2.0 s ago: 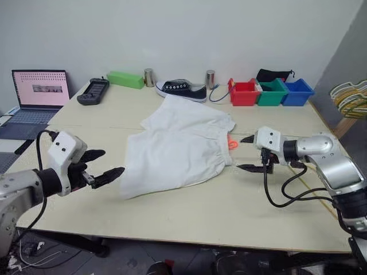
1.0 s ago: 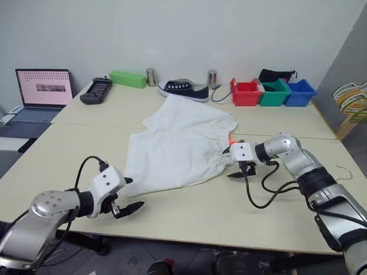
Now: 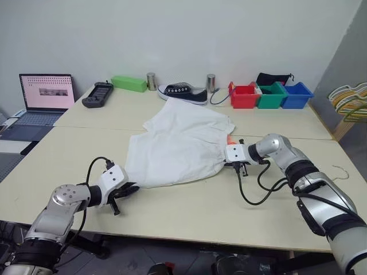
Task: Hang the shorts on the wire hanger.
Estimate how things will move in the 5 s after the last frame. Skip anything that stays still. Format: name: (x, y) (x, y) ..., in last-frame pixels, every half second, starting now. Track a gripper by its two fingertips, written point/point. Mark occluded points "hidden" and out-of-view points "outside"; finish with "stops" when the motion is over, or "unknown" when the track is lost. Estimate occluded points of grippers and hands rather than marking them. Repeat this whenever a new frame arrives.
white shorts with orange drawstring: (178, 146) (181, 167) (184, 174) (184, 178) (181, 178) (170, 179) (169, 179) (168, 179) (164, 182) stops
yellow wire hanger: (322, 187) (322, 187) (322, 188) (323, 188) (318, 186) (301, 174) (299, 173) (291, 166) (259, 132) (226, 109) (207, 106)
left gripper: (137, 183)/(139, 187) (127, 209)/(129, 214) (132, 207)/(132, 219) (154, 185)/(153, 210) (216, 142)/(223, 169) (246, 143)/(253, 171) (248, 146)/(254, 174) (240, 141)/(246, 168) (202, 113)/(209, 133) (175, 100)/(182, 120) (178, 121)/(185, 136)
right gripper: (222, 162)/(224, 165) (231, 193)/(232, 198) (233, 199)/(240, 215) (236, 180)/(243, 210) (301, 159)/(287, 173) (326, 184)/(318, 193) (322, 192)/(320, 195) (317, 182)/(316, 185) (288, 137)/(287, 141) (258, 102)/(260, 106) (237, 94)/(238, 98)

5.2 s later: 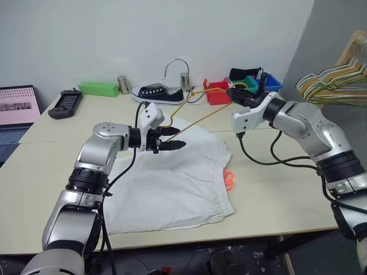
white shorts with orange drawstring: (164, 181) (164, 181) (164, 181) (164, 181) (164, 181) (164, 181) (164, 181) (166, 181) (171, 179) (176, 178) (182, 177)
yellow wire hanger: (199, 105) (200, 105) (203, 117) (206, 130) (213, 130) (214, 130) (215, 126) (233, 134) (273, 178) (275, 203) (268, 202)
left gripper: (180, 131)/(186, 144) (185, 134)/(185, 137) (179, 129)/(180, 133) (174, 124)/(174, 128) (181, 122)/(181, 126) (183, 122)/(183, 126) (182, 117)/(182, 125) (177, 112)/(183, 136) (182, 154)/(192, 184) (185, 174)/(194, 204) (185, 174)/(194, 204)
right gripper: (227, 91)/(228, 95) (229, 90)/(230, 94) (235, 97)/(234, 112) (242, 105)/(238, 131) (244, 112)/(242, 135) (240, 114)/(239, 129) (241, 122)/(241, 127) (260, 146)/(260, 149) (273, 228)/(274, 232) (272, 257)/(274, 261) (277, 248)/(278, 252)

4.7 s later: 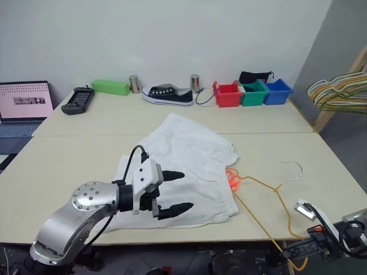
white shorts with orange drawstring: (178, 178) (183, 176) (186, 174) (188, 172) (190, 169) (189, 170) (190, 171) (192, 169) (198, 164) (192, 160) (173, 164)
yellow wire hanger: (271, 206) (266, 200) (257, 190) (260, 179) (261, 173) (258, 175) (260, 183) (263, 178) (264, 157) (246, 140) (206, 134)
left gripper: (185, 175)/(193, 205) (185, 175)/(194, 204) (183, 176)/(192, 206) (182, 176)/(191, 205) (180, 176)/(190, 205) (180, 173)/(189, 203) (180, 174)/(189, 203) (181, 174)/(189, 203) (182, 172)/(190, 202) (178, 155)/(184, 184) (170, 118)/(170, 147)
right gripper: (273, 257)/(275, 261) (274, 243)/(275, 246) (257, 227)/(258, 230) (257, 213)/(258, 216) (254, 203)/(255, 206) (252, 211)/(252, 214) (257, 221)/(257, 224) (258, 213)/(259, 216) (253, 186)/(253, 189) (244, 165)/(245, 167) (225, 145)/(225, 148)

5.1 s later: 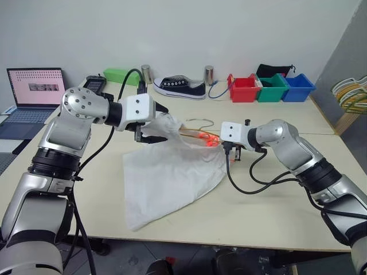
white shorts with orange drawstring: (169, 165) (164, 165) (164, 166) (163, 168) (161, 170) (159, 171) (158, 171) (162, 176) (165, 176) (166, 176) (183, 162)
yellow wire hanger: (198, 132) (186, 134) (184, 134) (181, 136) (181, 139) (183, 139) (183, 138) (175, 151) (176, 147) (174, 149) (181, 146)
left gripper: (169, 111)/(167, 139) (160, 121)/(158, 139) (157, 129)/(156, 134) (156, 131)/(155, 135) (154, 134)/(154, 138) (153, 133)/(153, 137) (152, 133)/(151, 137) (146, 152)/(146, 156) (148, 148)/(147, 152) (146, 150)/(146, 154) (155, 149)/(154, 154)
right gripper: (221, 141)/(221, 144) (212, 138)/(212, 141) (209, 135)/(209, 141) (218, 132)/(217, 147) (226, 138)/(223, 156) (206, 156)/(206, 159) (210, 152)/(211, 155) (222, 154)/(222, 156) (223, 154)/(223, 156) (224, 154)/(224, 156) (202, 132)/(200, 136)

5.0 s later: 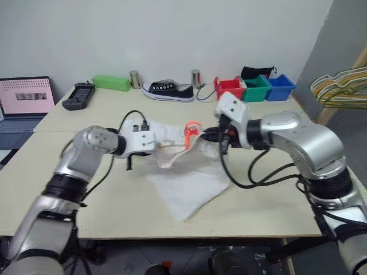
white shorts with orange drawstring: (183, 162) (209, 158) (209, 157) (209, 157) (210, 156) (212, 154) (215, 152) (269, 147) (295, 138) (316, 141) (324, 140)
yellow wire hanger: (181, 146) (195, 140) (200, 142) (202, 144) (208, 141) (227, 138) (246, 135) (315, 139) (345, 115) hidden hidden
left gripper: (155, 149)/(154, 154) (171, 145)/(170, 150) (173, 145)/(173, 150) (173, 147)/(172, 151) (174, 140)/(175, 148) (180, 125)/(186, 142) (187, 110)/(197, 135) (231, 109)/(240, 138) (270, 89)/(280, 122) (280, 84)/(292, 118) (283, 83)/(295, 118)
right gripper: (202, 132)/(200, 136) (208, 127)/(202, 142) (223, 135)/(222, 155) (223, 140)/(224, 149) (226, 144)/(226, 148) (235, 153)/(235, 157) (245, 162)/(245, 166) (299, 166)/(299, 170) (323, 146)/(323, 150) (350, 136)/(350, 140) (363, 129)/(363, 134)

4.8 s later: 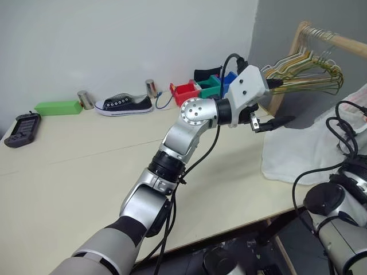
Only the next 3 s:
white shorts with orange drawstring: (322, 143) (327, 135) (338, 152) (341, 162) (338, 167) (338, 169) (343, 174)
left gripper: (283, 82)/(295, 117) (283, 84)/(294, 119) (282, 87)/(291, 121) (280, 88)/(291, 123) (276, 89)/(287, 122) (215, 99)/(231, 122) (174, 109)/(195, 124)
right gripper: (364, 135)/(364, 139) (362, 121)/(362, 126) outside outside outside (281, 77)/(259, 95) (272, 80)/(248, 99)

